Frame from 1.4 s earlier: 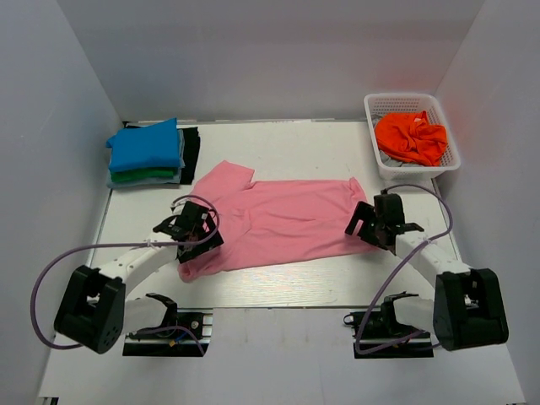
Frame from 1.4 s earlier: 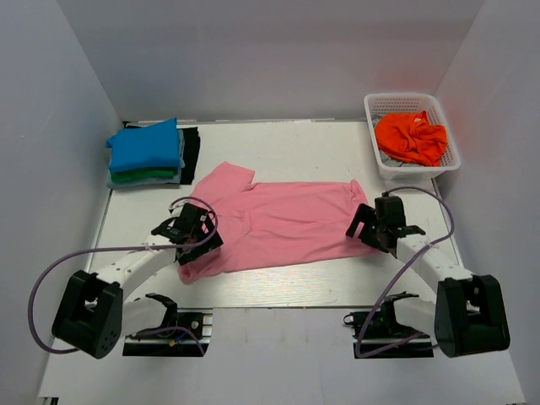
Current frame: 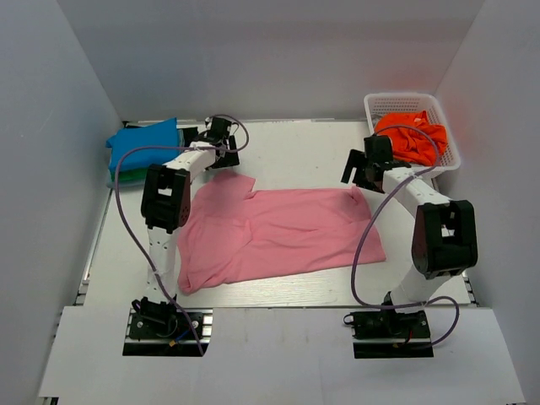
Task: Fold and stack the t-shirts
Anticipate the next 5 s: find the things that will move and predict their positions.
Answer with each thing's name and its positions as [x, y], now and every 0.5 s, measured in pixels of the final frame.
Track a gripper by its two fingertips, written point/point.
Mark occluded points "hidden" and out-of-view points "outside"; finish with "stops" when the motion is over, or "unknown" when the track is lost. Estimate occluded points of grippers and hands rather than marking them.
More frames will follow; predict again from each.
pink t-shirt: [272, 233] [272, 233] [272, 233] [272, 233] [272, 233] [272, 234] [275, 240] [278, 248] [278, 249] [278, 249] [277, 241]
robot's left gripper: [208, 168]/[230, 165] [215, 174]/[225, 172] [220, 175]/[220, 175] [221, 170]/[221, 170] [220, 168]/[220, 168] [217, 173]/[217, 173] [212, 203]/[212, 203] [209, 237]/[209, 237] [193, 266]/[214, 250] [208, 240]/[230, 226] [202, 239]/[225, 226]
robot's right gripper: [346, 181]/[370, 187] [345, 181]/[369, 187] [341, 177]/[363, 183] [353, 183]/[355, 183] [356, 188]/[357, 188] [359, 190]/[359, 190] [364, 197]/[364, 197] [369, 201]/[369, 201] [375, 228]/[393, 239] [338, 212]/[360, 221] [332, 218]/[353, 228]

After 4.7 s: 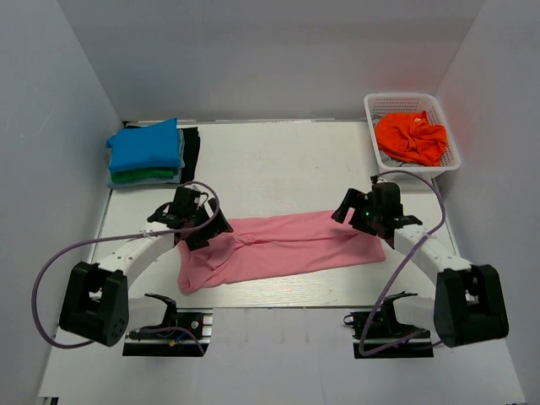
pink t-shirt: [278, 249] [276, 238] [269, 222] [266, 214] [264, 212] [264, 210] [264, 210] [264, 210] [264, 210] [263, 208] [263, 198]
robot's left gripper: [209, 242]/[231, 229] [206, 230]/[228, 218] [239, 149]/[258, 138] [264, 142]/[280, 132] [267, 140]/[281, 129] [259, 140]/[279, 135] [226, 263]/[247, 256] [229, 300]/[244, 294] [238, 296]/[244, 294] [240, 287]/[240, 287] [245, 262]/[245, 262]
robot's right gripper: [333, 216]/[354, 224] [332, 219]/[352, 229] [293, 261]/[315, 261] [249, 318]/[260, 298] [249, 299]/[261, 276] [267, 281]/[286, 262] [292, 283]/[315, 275] [285, 290]/[307, 285] [288, 287]/[297, 285] [294, 285]/[294, 285] [292, 262]/[292, 262]

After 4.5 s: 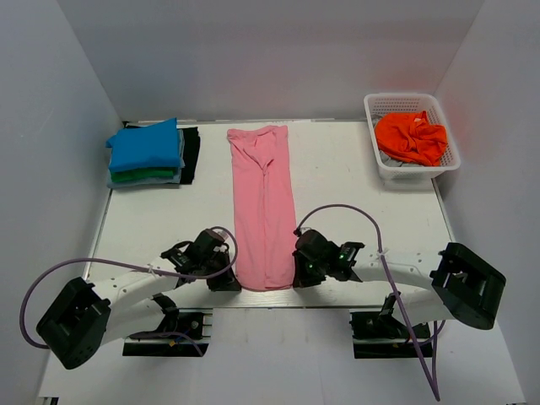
pink t-shirt: [263, 208] [263, 198] [263, 188] [263, 179] [263, 177] [263, 176] [263, 175] [263, 175] [263, 175] [263, 182] [267, 211]
robot's left gripper: [240, 287]/[240, 287] [245, 262]/[245, 262] [245, 202]/[245, 202] [237, 186]/[237, 186] [238, 180]/[238, 180] [235, 176]/[239, 175] [220, 179]/[244, 170] [228, 225]/[247, 219] [242, 226]/[243, 225] [242, 229]/[242, 229] [243, 249]/[243, 249]
robot's right gripper: [294, 285]/[294, 285] [292, 262]/[292, 262] [291, 204]/[291, 204] [288, 180]/[288, 180] [288, 175]/[288, 175] [282, 176]/[290, 175] [281, 179]/[304, 177] [284, 216]/[304, 217] [290, 220]/[293, 220] [297, 225]/[297, 225] [310, 241]/[310, 241]

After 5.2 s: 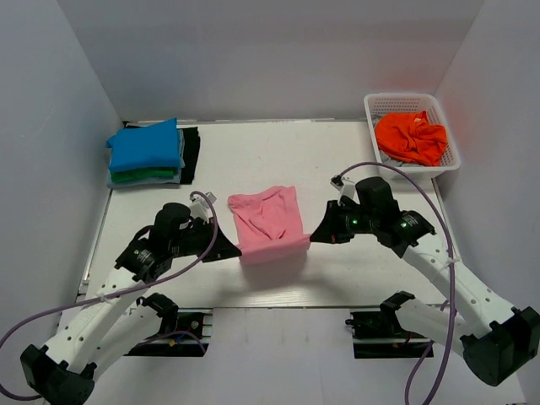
pink t-shirt: [268, 224] [270, 223] [272, 221] [268, 214] [263, 208] [261, 207] [261, 207] [261, 207] [263, 204] [264, 201] [265, 197]
robot's left gripper: [241, 252]/[241, 252] [241, 230]/[241, 230] [235, 216]/[235, 216] [229, 197]/[229, 197] [211, 188]/[232, 175] [216, 182]/[238, 172] [220, 186]/[231, 181] [227, 188]/[227, 188] [231, 173]/[231, 173] [234, 177]/[234, 177] [222, 177]/[242, 170]
robot's right gripper: [310, 238]/[310, 238] [303, 212]/[303, 212] [299, 196]/[299, 196] [290, 178]/[290, 178] [277, 168]/[294, 170] [279, 173]/[298, 172] [271, 176]/[283, 176] [275, 175]/[275, 175] [280, 175]/[280, 175] [289, 171]/[289, 171] [279, 168]/[295, 171]

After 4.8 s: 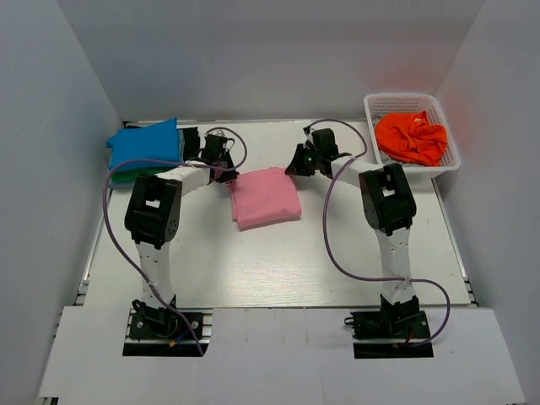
pink t-shirt: [265, 197] [265, 197] [265, 197] [265, 197] [265, 197] [265, 197] [263, 197] [238, 187] [199, 159] [178, 137] [169, 130]
robot's left gripper: [233, 176]/[234, 175] [217, 169]/[240, 160] [241, 220]/[261, 213] [236, 221]/[257, 215] [227, 208]/[250, 202] [238, 197]/[251, 194] [249, 193]/[249, 193] [218, 175]/[218, 175] [190, 142]/[190, 142] [169, 119]/[169, 119] [156, 113]/[156, 113]
robot's right gripper: [286, 171]/[287, 172] [283, 158]/[302, 159] [266, 207]/[280, 209] [272, 211]/[285, 213] [280, 202]/[292, 196] [287, 213]/[301, 206] [294, 212]/[311, 206] [305, 212]/[325, 207] [309, 211]/[331, 206] [308, 214]/[330, 210] [308, 215]/[329, 210]

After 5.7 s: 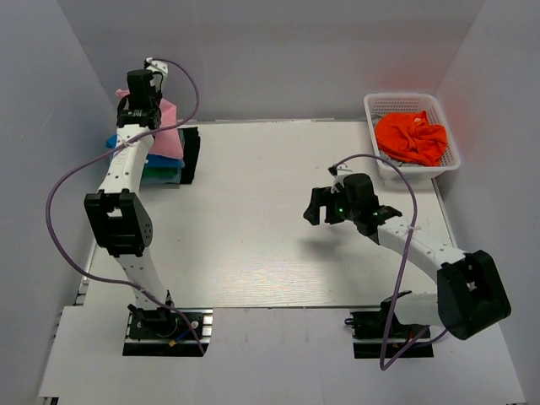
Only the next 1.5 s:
pink t-shirt: [155, 127] [148, 136] [143, 140] [143, 141]
robot's left gripper: [137, 108]/[138, 108] [126, 124]/[127, 124] [106, 120]/[135, 120] [177, 139]/[202, 135]
robot's right gripper: [304, 214]/[326, 210] [302, 214]/[324, 211] [300, 212]/[321, 209] [324, 218]/[347, 216]

